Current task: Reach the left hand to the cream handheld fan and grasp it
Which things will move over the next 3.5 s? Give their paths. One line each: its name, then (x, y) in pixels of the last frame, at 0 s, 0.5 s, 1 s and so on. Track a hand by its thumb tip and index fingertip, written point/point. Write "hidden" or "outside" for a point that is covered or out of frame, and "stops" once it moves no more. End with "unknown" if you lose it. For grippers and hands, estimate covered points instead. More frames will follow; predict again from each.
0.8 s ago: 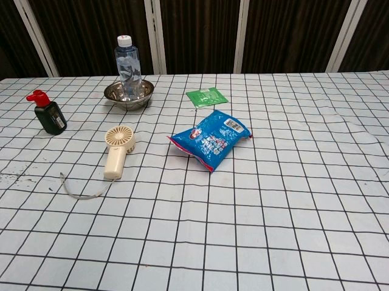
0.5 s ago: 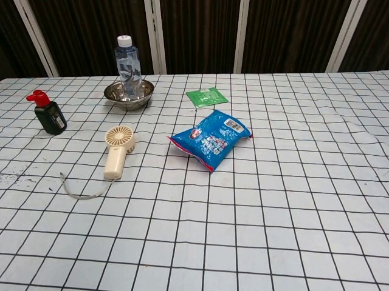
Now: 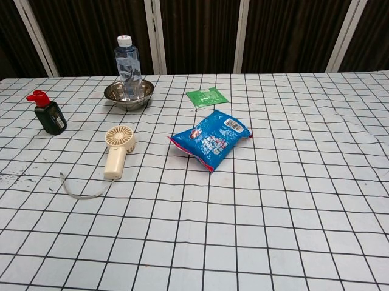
left robot hand: outside outside (78, 163)/(105, 137) (88, 169)/(114, 143) (91, 173)/(116, 146) (92, 177)/(118, 149) (92, 166)/(116, 133) (91, 150)/(113, 110)

